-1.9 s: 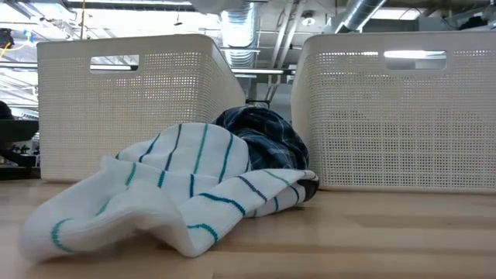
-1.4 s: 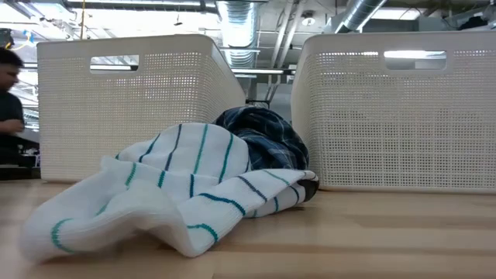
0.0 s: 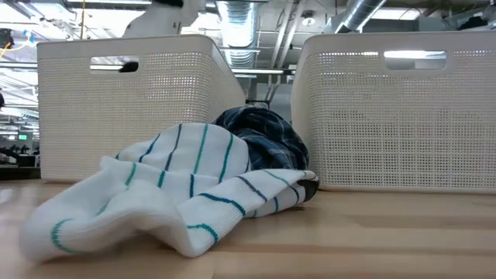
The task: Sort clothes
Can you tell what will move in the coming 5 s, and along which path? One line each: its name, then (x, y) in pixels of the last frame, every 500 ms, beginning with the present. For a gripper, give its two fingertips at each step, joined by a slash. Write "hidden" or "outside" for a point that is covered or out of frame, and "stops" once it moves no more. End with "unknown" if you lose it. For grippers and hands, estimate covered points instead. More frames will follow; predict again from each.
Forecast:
left gripper: (175, 6)/(183, 4) (173, 34)/(185, 30) (171, 61)/(188, 57) (169, 89)/(190, 84) (145, 66)/(171, 61) (120, 43)/(152, 38) (96, 19)/(133, 16) (98, 15)/(125, 10) (99, 10)/(116, 4) (101, 6)/(110, 0) outside

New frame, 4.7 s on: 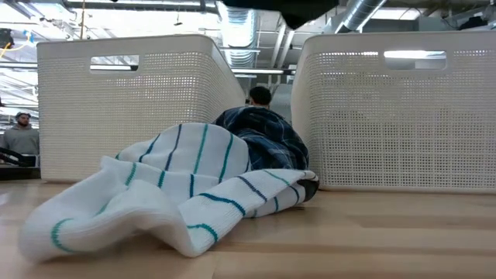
white sock with teal stripes: (161, 209) (161, 209) (182, 206) (214, 121) (246, 36) hidden hidden hidden hidden hidden hidden
right gripper: (226, 4)/(217, 0) (197, 122)/(215, 107) (231, 222)/(215, 196) outside outside outside outside outside outside outside outside

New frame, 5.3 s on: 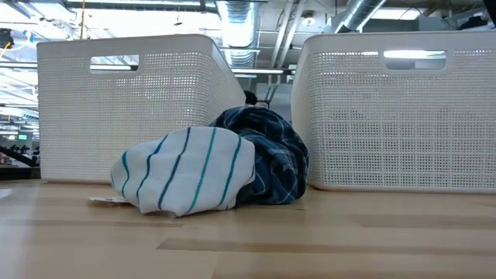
white sock with teal stripes: hidden hidden hidden (139, 12) (151, 14) (160, 16) hidden hidden hidden hidden hidden
left gripper: outside outside outside outside outside (161, 24)/(168, 22) (162, 75)/(169, 73) (165, 100)/(175, 98) (163, 79)/(179, 76) (162, 58)/(182, 55) (161, 45)/(184, 42)

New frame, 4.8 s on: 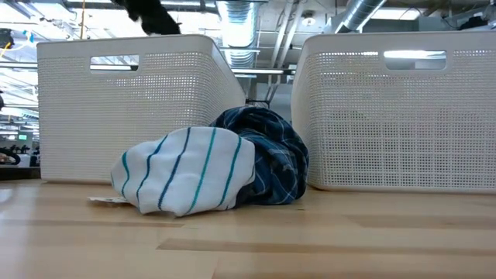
blue plaid garment: (256, 156) (256, 156) (256, 156) (256, 156) (256, 156) (256, 156) (260, 159) (258, 150) (254, 137) (250, 124) (203, 53)
left gripper: (161, 45)/(184, 42) outside (122, 6)/(130, 0) (157, 13)/(164, 6) (194, 72)/(216, 53) (225, 123)/(256, 98) (227, 151)/(260, 133) (224, 143)/(251, 130) (221, 128)/(241, 118) (219, 113)/(230, 106) outside

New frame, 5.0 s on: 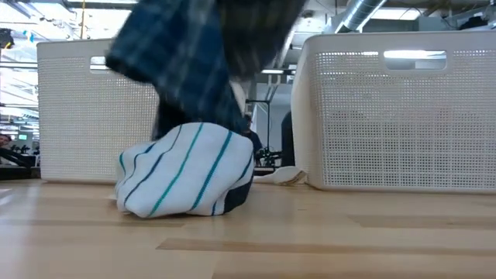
blue plaid garment: (203, 53) (143, 19) (120, 19) (101, 14) (87, 10) (75, 6) (70, 6) hidden hidden hidden hidden

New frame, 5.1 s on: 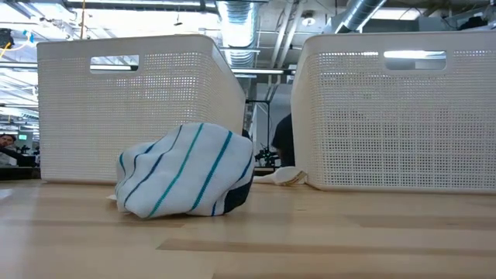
blue plaid garment: hidden hidden (372, 11) (374, 43) (373, 75) (374, 93) (376, 103) (373, 103) stops
right gripper: outside outside outside outside (367, 38)/(372, 34) (356, 77)/(362, 72) (353, 103)/(362, 99) (355, 98)/(371, 93) (358, 86)/(381, 82) (366, 84)/(389, 80) (380, 87)/(403, 84)

